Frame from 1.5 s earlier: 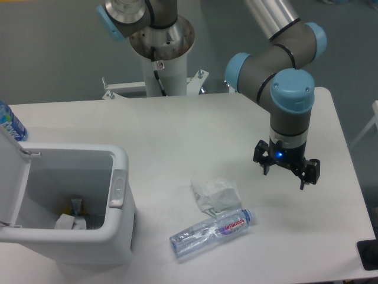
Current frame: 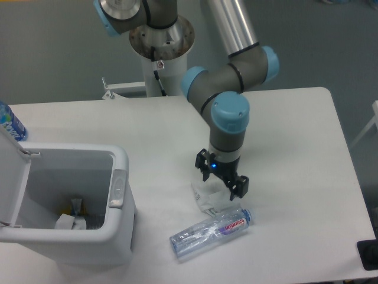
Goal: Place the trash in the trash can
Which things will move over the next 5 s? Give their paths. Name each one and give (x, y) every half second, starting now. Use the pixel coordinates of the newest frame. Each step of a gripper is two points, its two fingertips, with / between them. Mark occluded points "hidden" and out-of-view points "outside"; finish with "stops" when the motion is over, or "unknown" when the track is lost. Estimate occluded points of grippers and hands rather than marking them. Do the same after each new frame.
crumpled white plastic wrapper: (216, 196) (214, 197) (212, 199) (205, 202) (191, 208) (124, 196) (83, 202) (87, 208) (92, 218) stops
gripper: (230, 199)/(204, 181) (216, 192)/(216, 192) (225, 194)/(225, 194) (221, 192)/(221, 192) (210, 197)/(210, 197) (141, 174)/(141, 174) (93, 180)/(78, 172) (151, 196)/(104, 177) (211, 216)/(163, 201) (235, 254)/(197, 236) (208, 260)/(177, 239)

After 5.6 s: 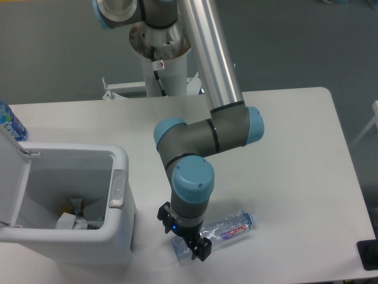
clear plastic water bottle: (213, 235) (213, 234) (214, 232) (214, 230) (221, 237) (214, 241) (183, 217) (137, 194) (86, 178) (54, 178) (41, 184)
gripper: (196, 256)/(171, 232) (190, 259)/(166, 235) (187, 257)/(170, 240) (188, 262)/(177, 251) (211, 275)/(197, 265) (216, 271)/(194, 260) (181, 236)/(166, 228) (116, 195)/(101, 183) (64, 184)/(50, 169) (17, 190)/(3, 174) (9, 200)/outside

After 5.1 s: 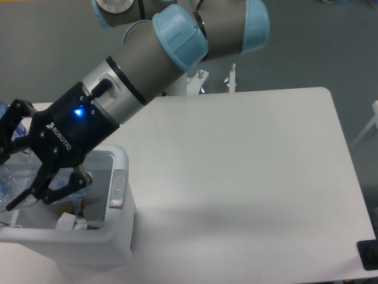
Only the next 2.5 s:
clear plastic water bottle: (39, 185) (68, 203) (87, 215) stops
gripper: (3, 200)/outside (19, 210)/outside (90, 206)/(46, 163) (189, 206)/(142, 170) (293, 226)/(248, 200) (332, 224)/(287, 212)

